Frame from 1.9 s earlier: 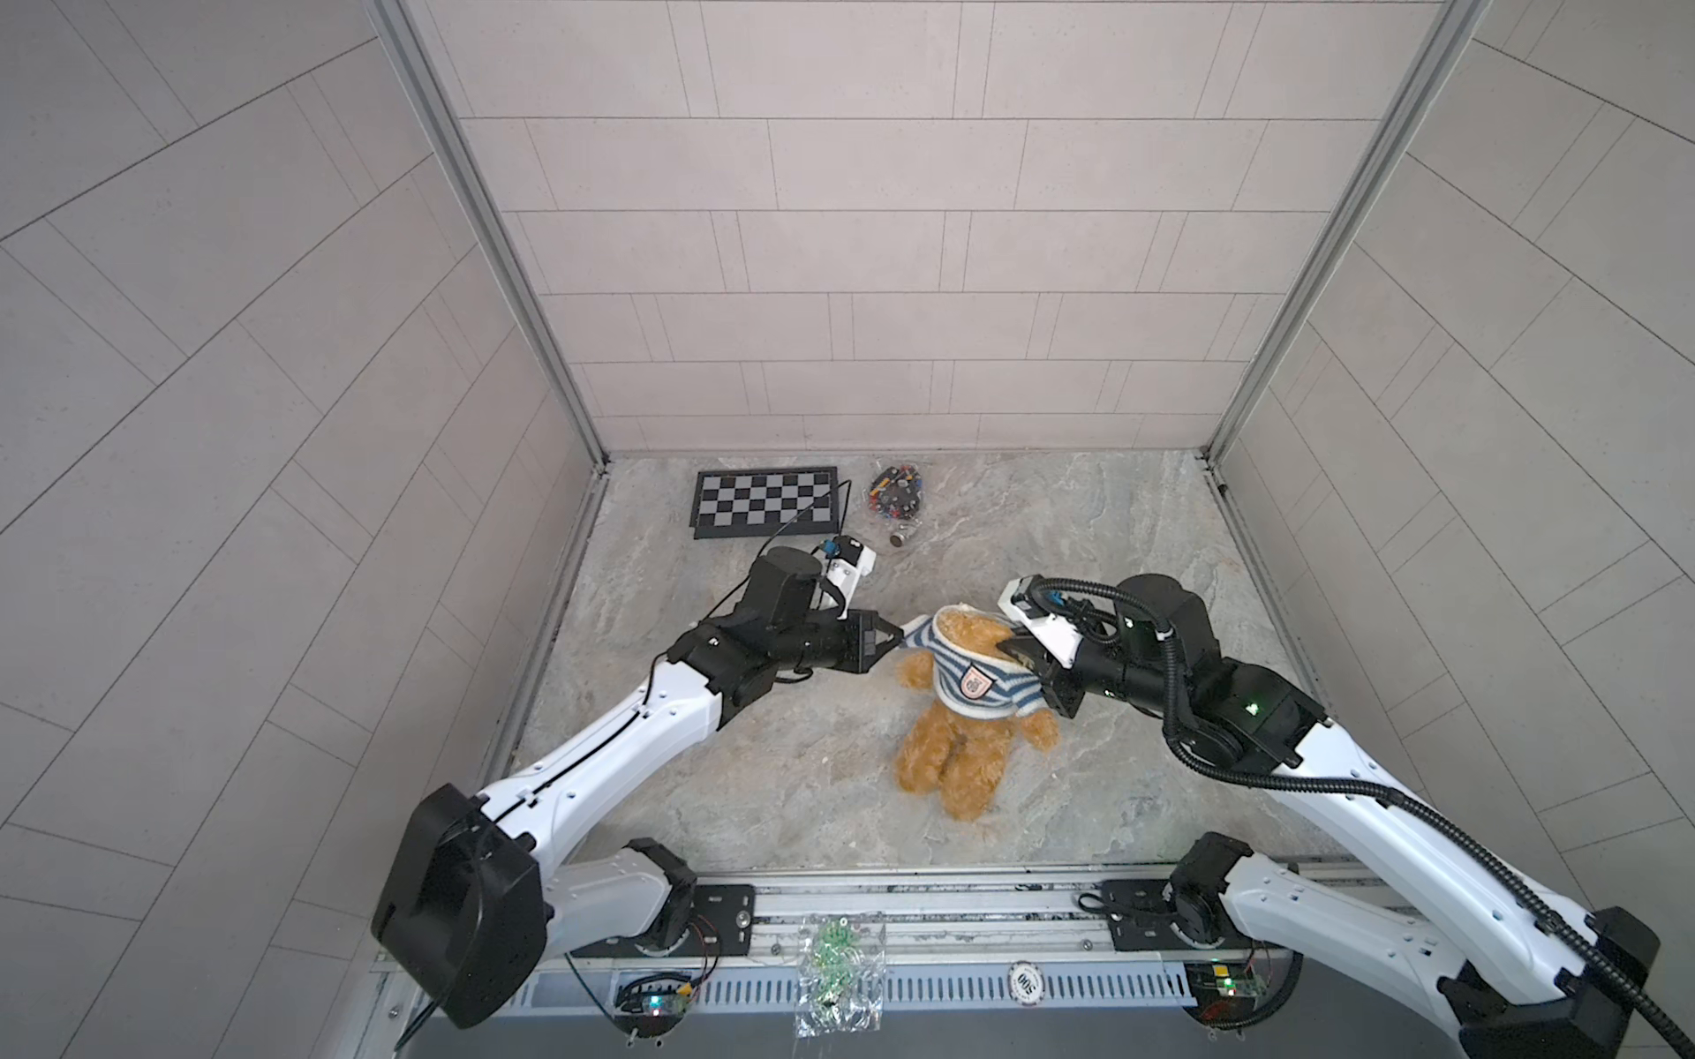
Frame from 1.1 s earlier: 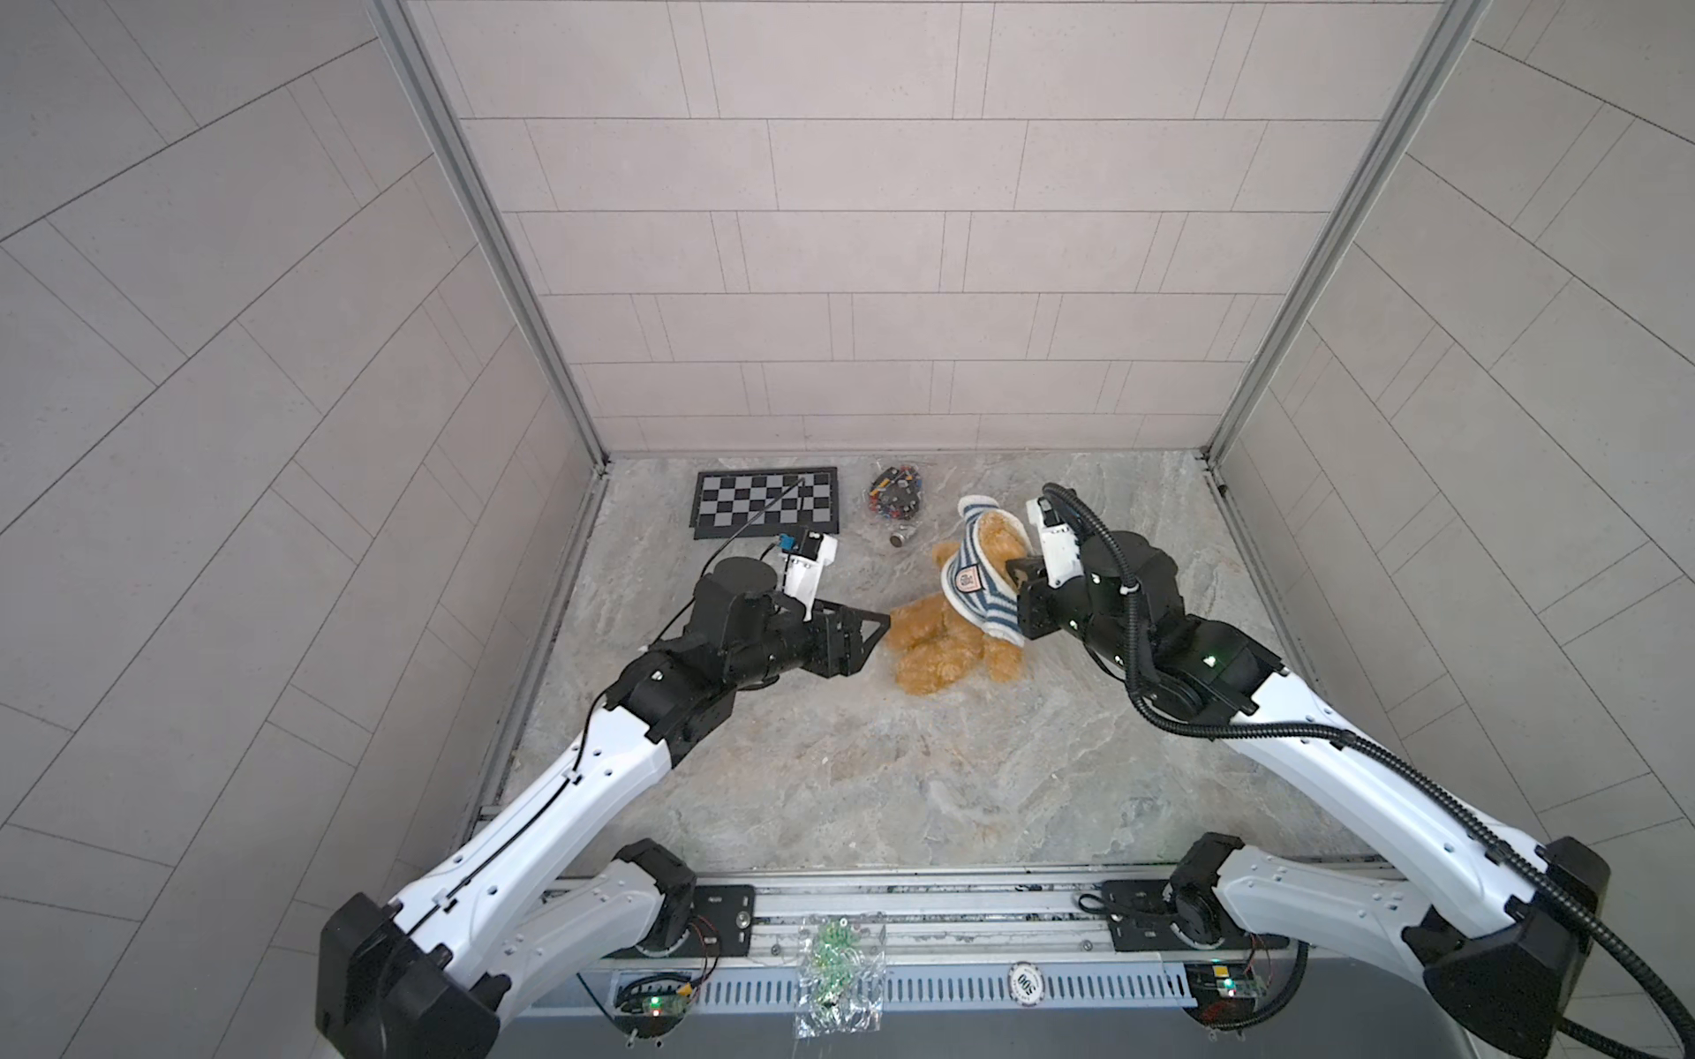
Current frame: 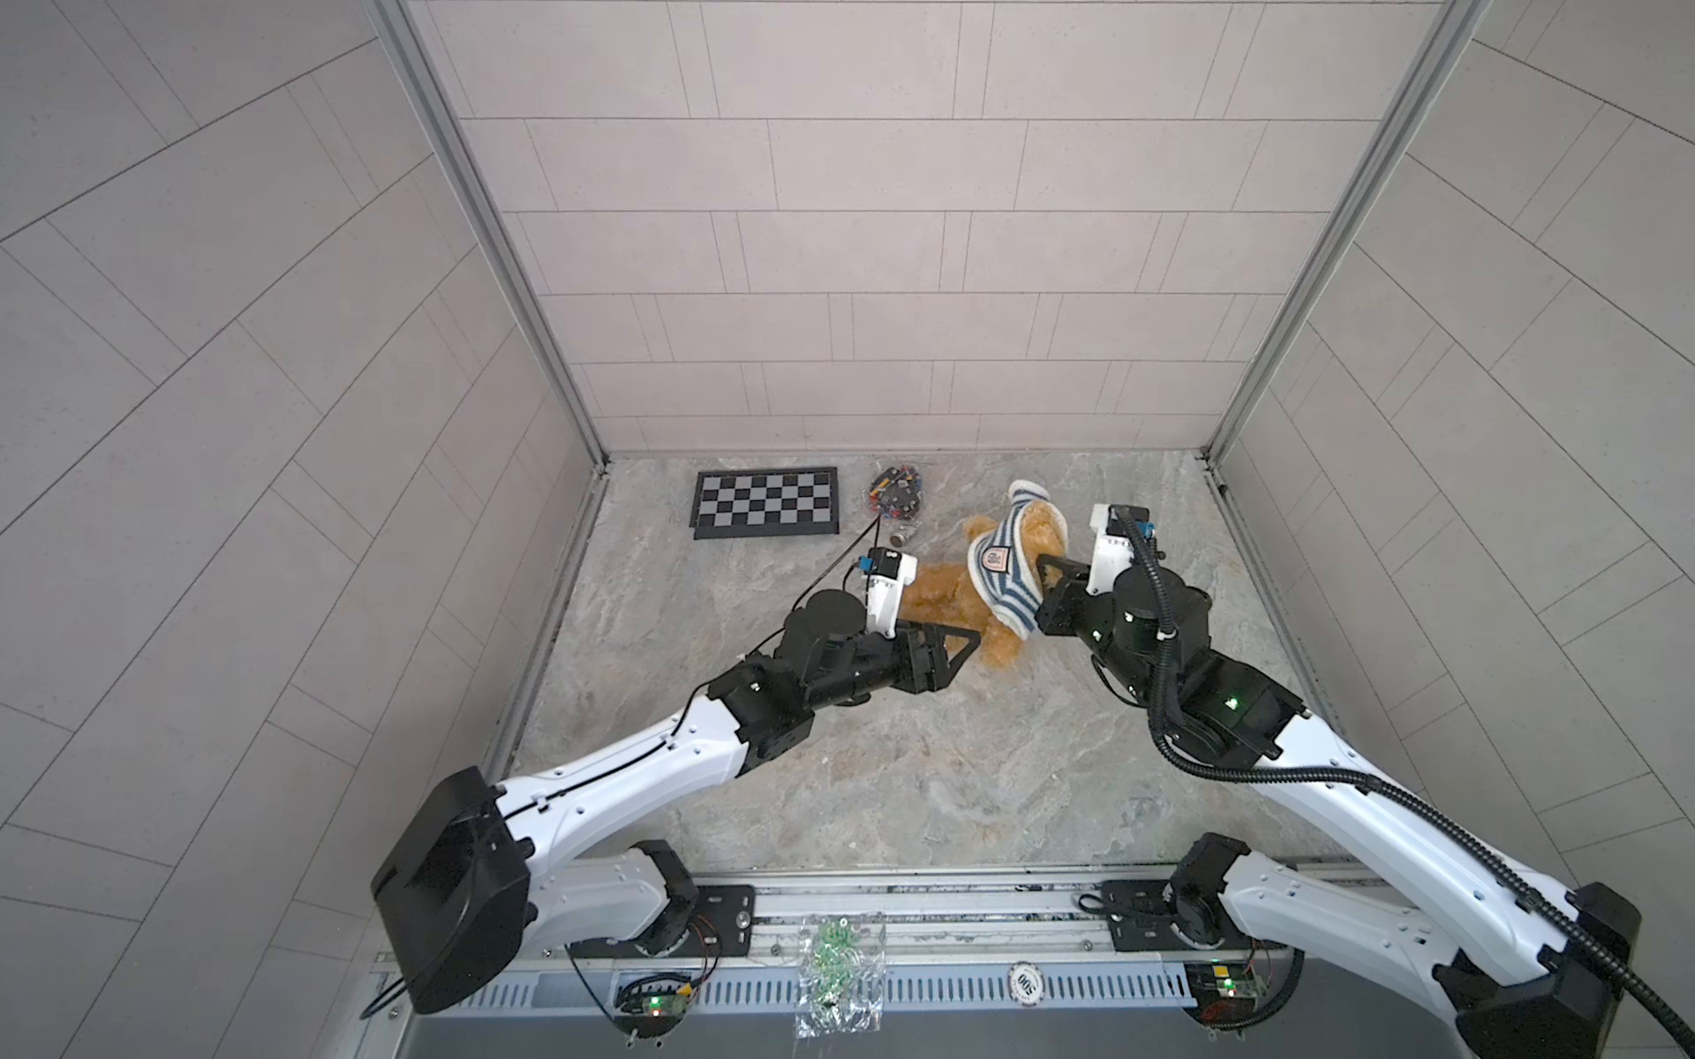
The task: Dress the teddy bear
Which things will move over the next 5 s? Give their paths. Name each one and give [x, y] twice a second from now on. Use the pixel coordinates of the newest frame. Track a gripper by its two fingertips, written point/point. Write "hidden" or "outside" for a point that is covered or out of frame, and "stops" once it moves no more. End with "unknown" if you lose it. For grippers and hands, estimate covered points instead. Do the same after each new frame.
brown teddy bear: [985, 585] [991, 580] [991, 592] [990, 604] [978, 609] [943, 657] [945, 692] [945, 696] stops
blue and white striped sweater: [1012, 561] [1014, 559] [1012, 572] [1008, 585] [991, 585] [961, 622] [958, 665] stops
left gripper: [983, 633]/[977, 643] [1025, 609]/[1022, 620] [1014, 628]/[1011, 639] [1002, 645]/[1000, 656] [979, 637]/[977, 648] [932, 627]/[930, 638] [906, 602]/[906, 610] [907, 609]/[907, 617] [906, 620]/[906, 627] [888, 621]/[888, 629] [890, 628]/[890, 636]
right gripper: [1035, 556]/[1038, 569] [1035, 559]/[1038, 569] [1030, 568]/[1033, 579] [1024, 577]/[1027, 588] [1010, 582]/[1013, 592] [985, 609]/[991, 617] [974, 651]/[980, 661] [972, 671]/[980, 681] [976, 678]/[984, 689] [981, 689]/[989, 700] [987, 674]/[995, 685]

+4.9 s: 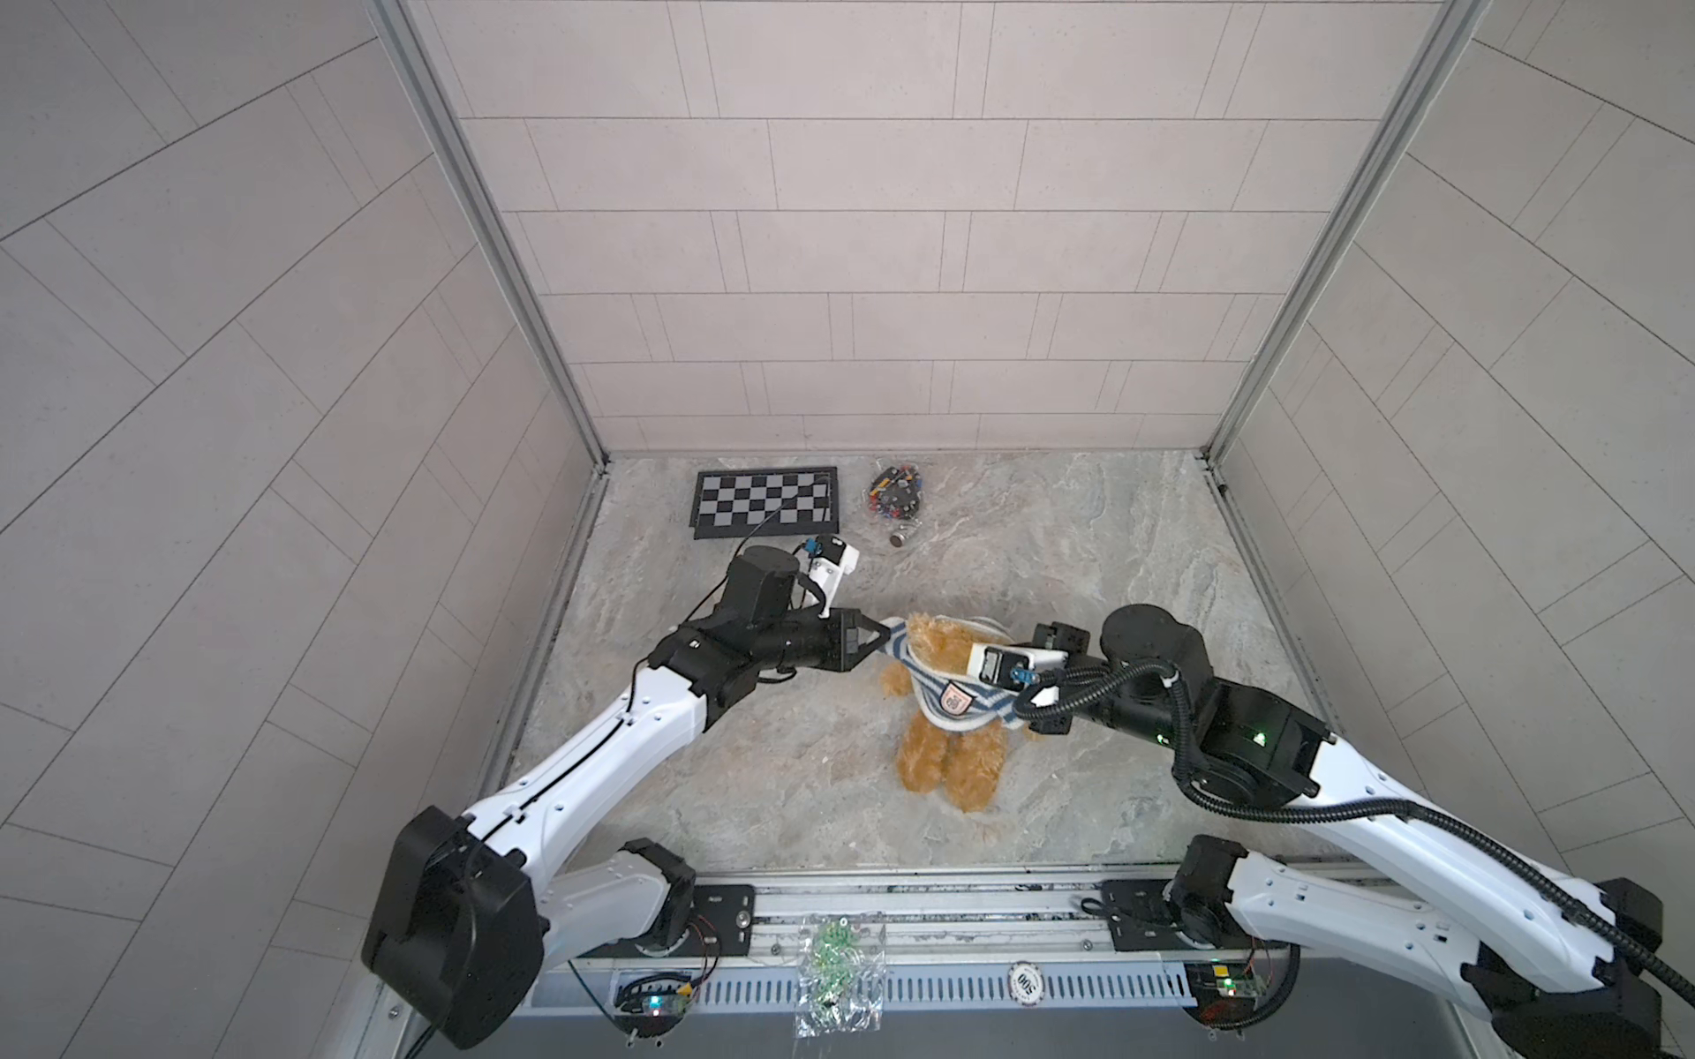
brown teddy bear: [953, 715] [937, 676] [930, 654] [924, 654] [945, 638] [948, 640] [957, 602] [966, 573] [972, 568] stops
blue and white striped sweater: [956, 678] [950, 652] [943, 630] [938, 627] [951, 622] [955, 629] [963, 595] [964, 571] [965, 571] [974, 571] [979, 569]
left gripper: [893, 627]/[893, 635] [884, 631]/[884, 639] [914, 646]/[914, 657] [908, 633]/[906, 651] [916, 646]/[916, 657] [912, 642]/[912, 650] [920, 634]/[918, 643] [959, 611]/[955, 625] [987, 600]/[983, 613] [982, 605]/[979, 616] [966, 613]/[963, 624]
right gripper: [988, 683]/[996, 694] [982, 641]/[990, 652] [969, 609]/[977, 620] [964, 604]/[972, 614] [975, 596]/[983, 606] [981, 593]/[989, 604] [997, 558]/[1003, 570] [1004, 534]/[1009, 547] [1005, 533]/[1010, 547] [1014, 541]/[1018, 554] [1026, 549]/[1029, 562]

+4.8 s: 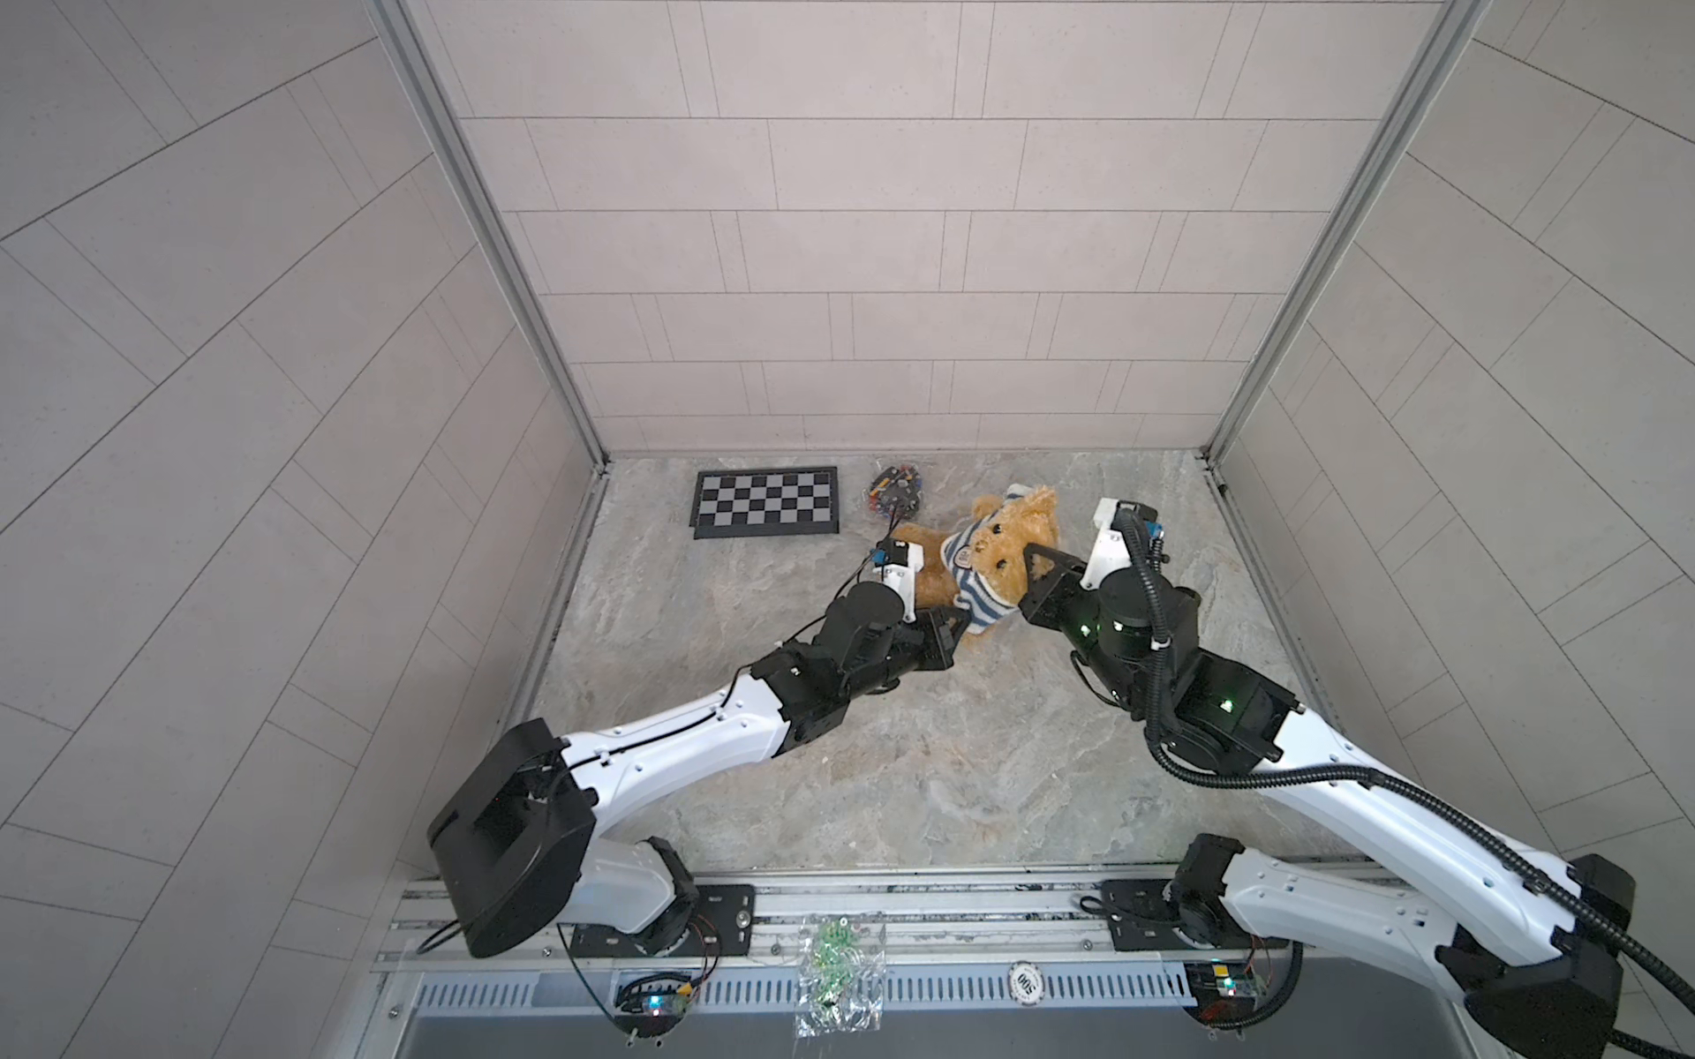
brown teddy bear: [980, 564] [981, 569] [982, 574] [957, 609] [934, 668] [930, 693] stops
blue and white striped sweater: [980, 567] [977, 574] [975, 581] [959, 614] [940, 660] [935, 679] [937, 688] [945, 700] [945, 698] stops
left gripper: [969, 612]/[967, 622] [960, 615]/[957, 626] [950, 619]/[947, 629] [925, 608]/[924, 619] [903, 582]/[901, 591] [896, 587]/[895, 595] [897, 612]/[894, 622] [890, 637]/[890, 646] [886, 636]/[886, 644] [876, 642]/[876, 652] [880, 646]/[879, 658]
right gripper: [1025, 545]/[1028, 559] [1029, 554]/[1031, 567] [1032, 562]/[1035, 575] [998, 576]/[1003, 588] [969, 624]/[976, 633] [972, 653]/[980, 661] [977, 661]/[985, 668] [996, 671]/[1004, 681] [1004, 672]/[1012, 682] [999, 666]/[1007, 677] [990, 663]/[998, 673]

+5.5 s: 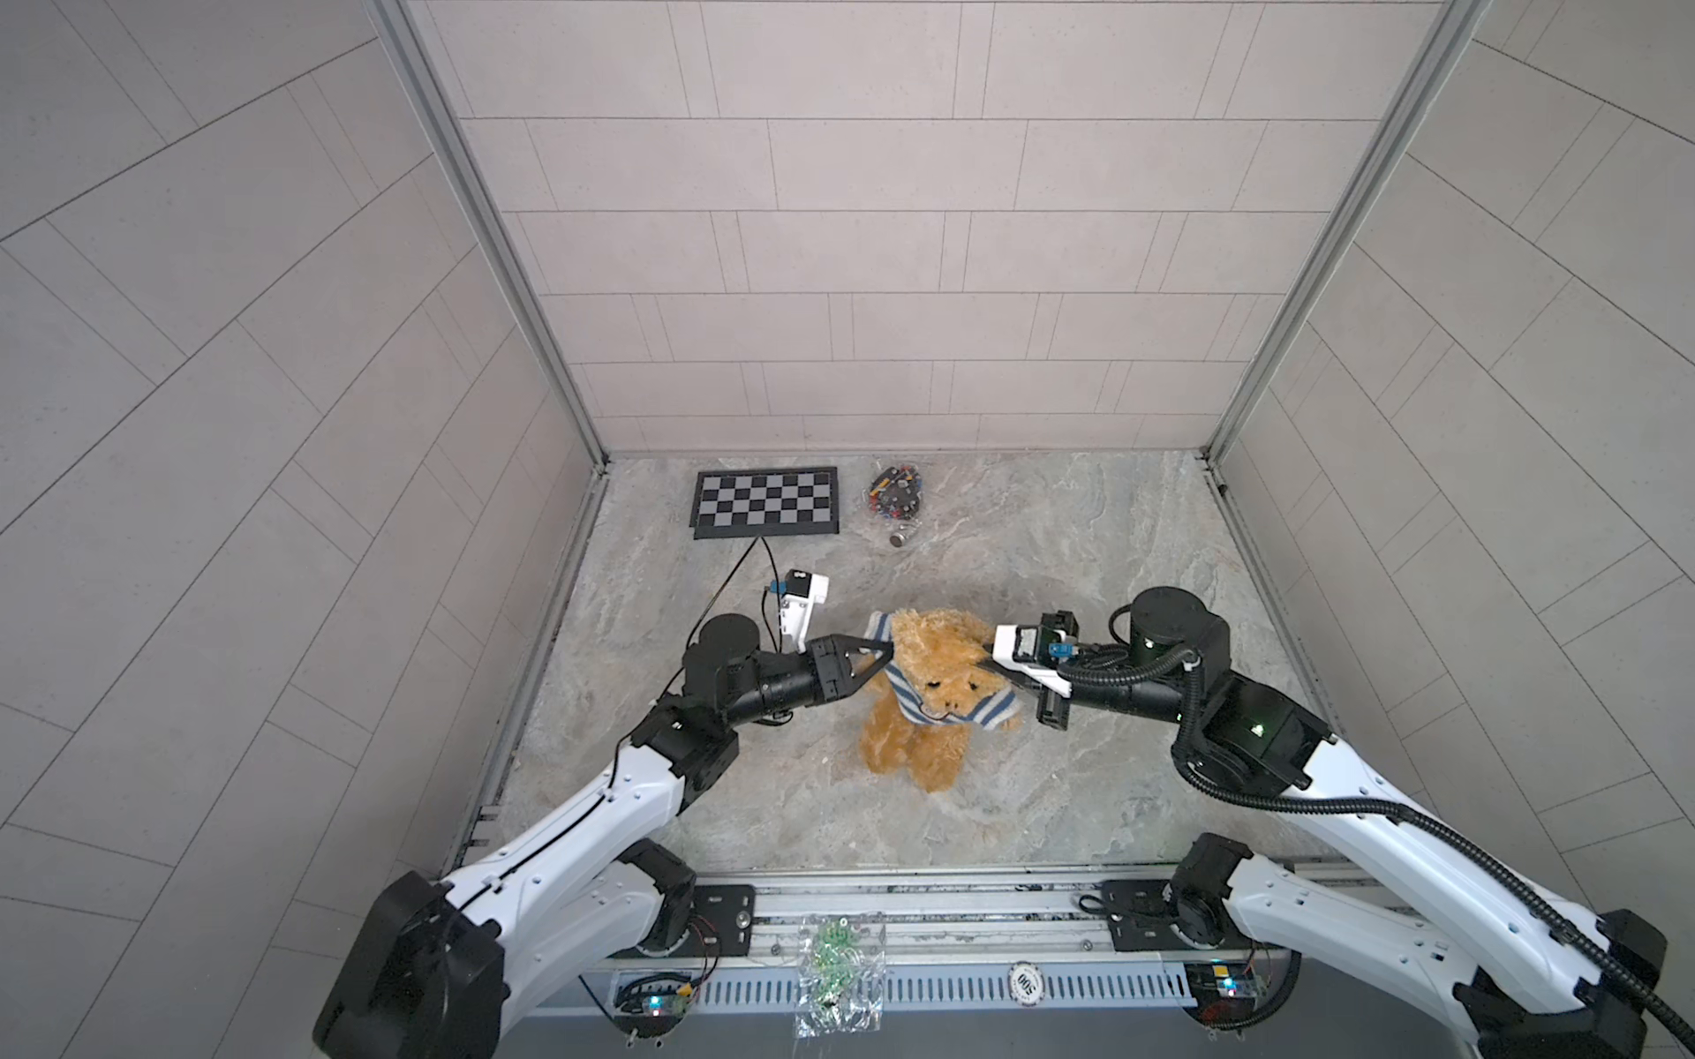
brown teddy bear: [930, 696] [899, 658] [893, 651] [921, 686] [919, 686] [919, 687] [921, 687] [920, 686] [920, 687] stops
blue and white striped sweater: [935, 686] [904, 645] [898, 638] [928, 678] [932, 680] [932, 680] [934, 679] [940, 676] [946, 677] [950, 686] [952, 691]
left gripper: [893, 643]/[890, 657] [889, 615]/[883, 631] [897, 628]/[890, 644] [918, 691]/[912, 705] [906, 693]/[902, 705] [906, 700]/[902, 710] [910, 705]/[905, 716] [912, 703]/[908, 714] [919, 698]/[916, 709] [946, 682]/[941, 695] [955, 680]/[950, 695]
right gripper: [983, 662]/[991, 670] [987, 638]/[976, 662] [984, 633]/[963, 665] [968, 654]/[955, 684] [959, 675]/[944, 692] [955, 678]/[944, 692] [950, 676]/[940, 688] [952, 675]/[944, 686] [959, 677]/[954, 688] [973, 686]/[968, 697] [980, 690]/[975, 700]

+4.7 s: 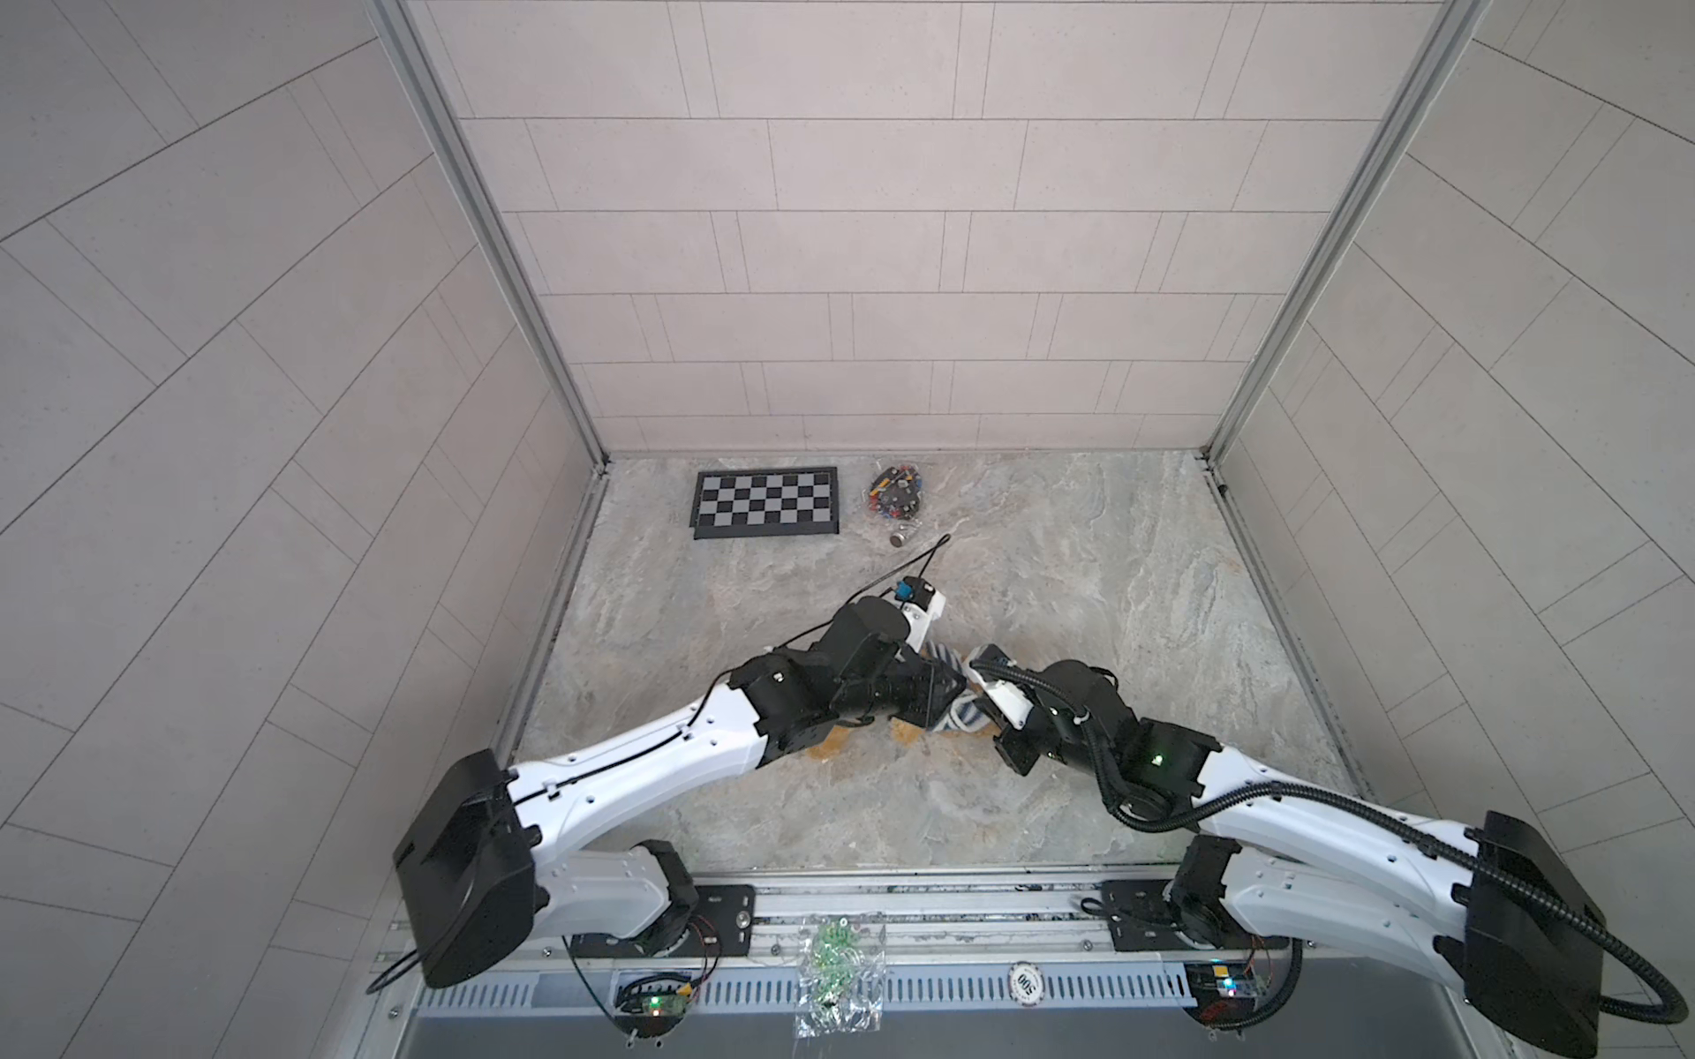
left gripper: [967, 680]/[961, 694] [945, 680]/[940, 696] [951, 683]/[945, 699] [960, 679]/[954, 695] [959, 678]/[954, 694] [952, 676]/[947, 692] [940, 671]/[937, 687] [938, 670]/[935, 686] [954, 683]/[948, 698] [925, 703]/[919, 719] [906, 716]/[900, 730]
right gripper: [977, 688]/[972, 699] [983, 691]/[977, 702] [983, 691]/[977, 702] [983, 691]/[977, 702] [1002, 702]/[988, 716] [1006, 706]/[991, 722] [996, 711]/[978, 731] [987, 704]/[977, 723] [996, 678]/[988, 699] [1011, 672]/[1003, 689] [1018, 672]/[1010, 688]

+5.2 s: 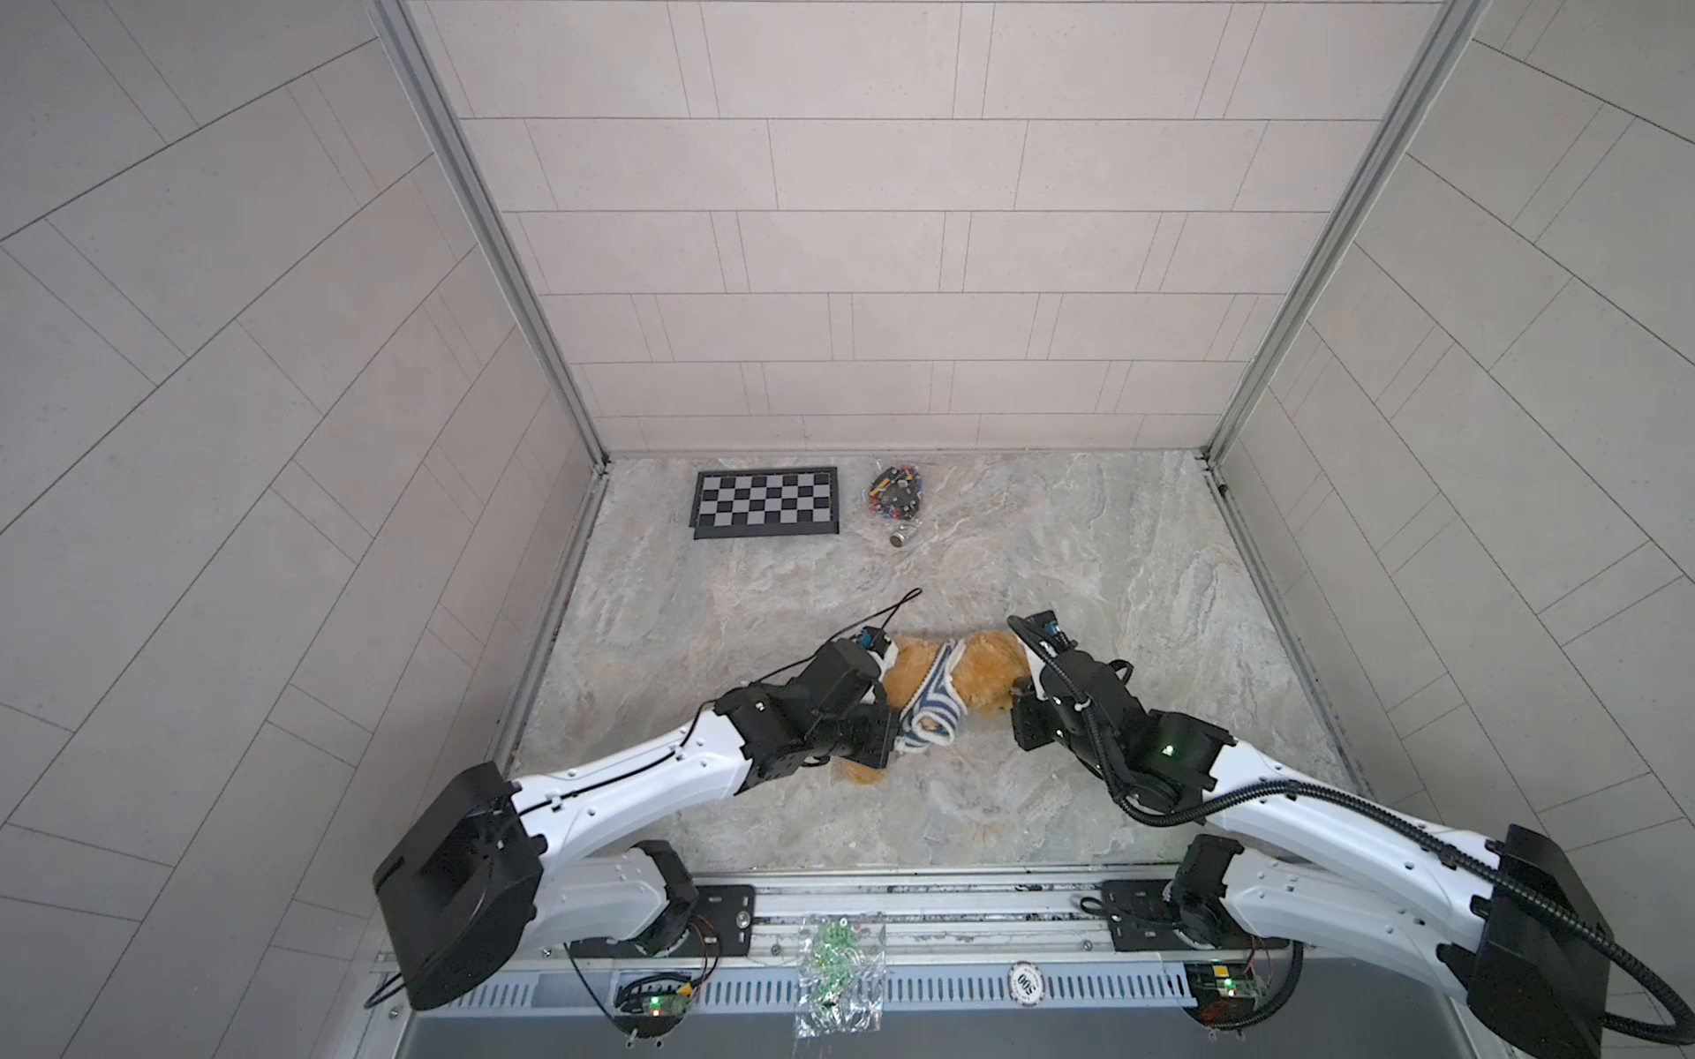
brown teddy bear: [930, 688] [935, 675] [932, 630] [922, 617] [923, 612] [923, 609] [922, 610] [922, 612] [916, 624] [910, 636] [895, 651]
blue and white striped sweater: [930, 696] [924, 683] [924, 633] [908, 614] [905, 608] [902, 604] [899, 605] [898, 606] [893, 620] [888, 633] [879, 646]
left gripper: [900, 720]/[895, 733] [887, 702]/[882, 715] [895, 643]/[890, 657] [871, 617]/[866, 630] [873, 624]/[867, 636] [873, 629]/[867, 639] [860, 626]/[855, 637] [845, 625]/[842, 635] [858, 640]/[851, 645] [871, 656]/[859, 655] [885, 665]/[869, 659]
right gripper: [1020, 672]/[1012, 688] [1022, 659]/[1014, 675] [1014, 635]/[1006, 649] [993, 627]/[985, 641] [987, 627]/[979, 641] [981, 627]/[975, 641] [987, 626]/[981, 640] [996, 625]/[988, 638] [985, 633]/[978, 646] [974, 642]/[969, 655] [964, 649]/[956, 662]

